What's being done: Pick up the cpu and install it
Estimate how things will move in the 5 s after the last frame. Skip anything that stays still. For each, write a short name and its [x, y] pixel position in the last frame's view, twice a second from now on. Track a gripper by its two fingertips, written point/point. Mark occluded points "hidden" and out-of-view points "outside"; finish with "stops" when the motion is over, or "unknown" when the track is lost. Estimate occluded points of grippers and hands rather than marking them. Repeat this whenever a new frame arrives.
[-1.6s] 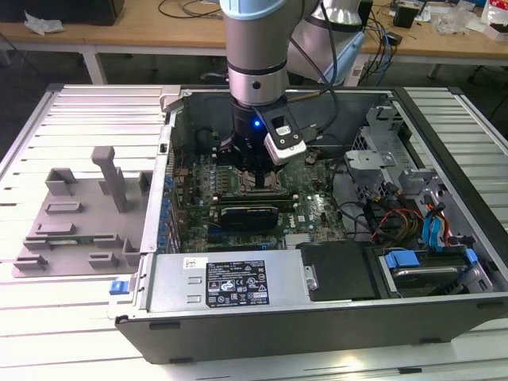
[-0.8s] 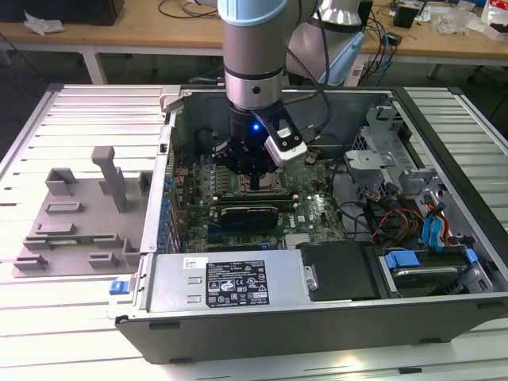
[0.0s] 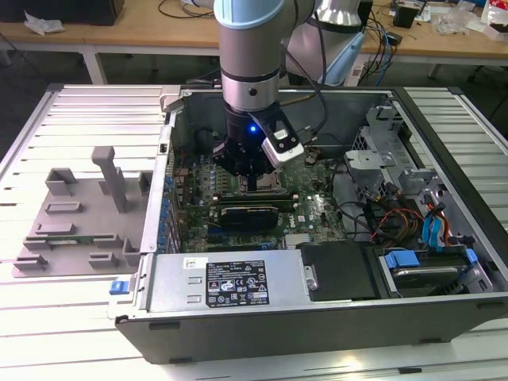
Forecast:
gripper: [253, 189]/[253, 189] [252, 190]/[252, 190] [251, 191]/[250, 191] [248, 192]/[248, 192] [247, 193]/[246, 194] [245, 194]/[245, 194] [243, 192]/[243, 192] [243, 192]/[242, 192] stops

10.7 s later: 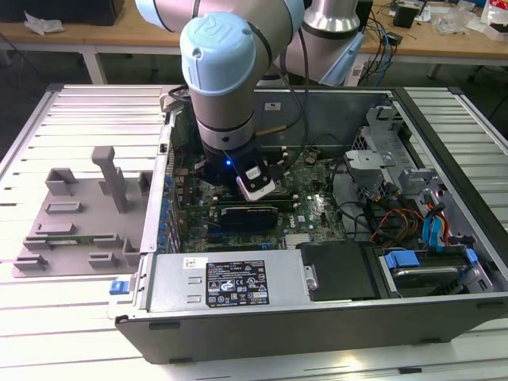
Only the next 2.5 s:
gripper: [236, 193]/[236, 193] [236, 190]/[236, 190] [236, 186]/[236, 186] [249, 186]/[249, 186] [260, 186]/[260, 186] [261, 179]/[260, 179]

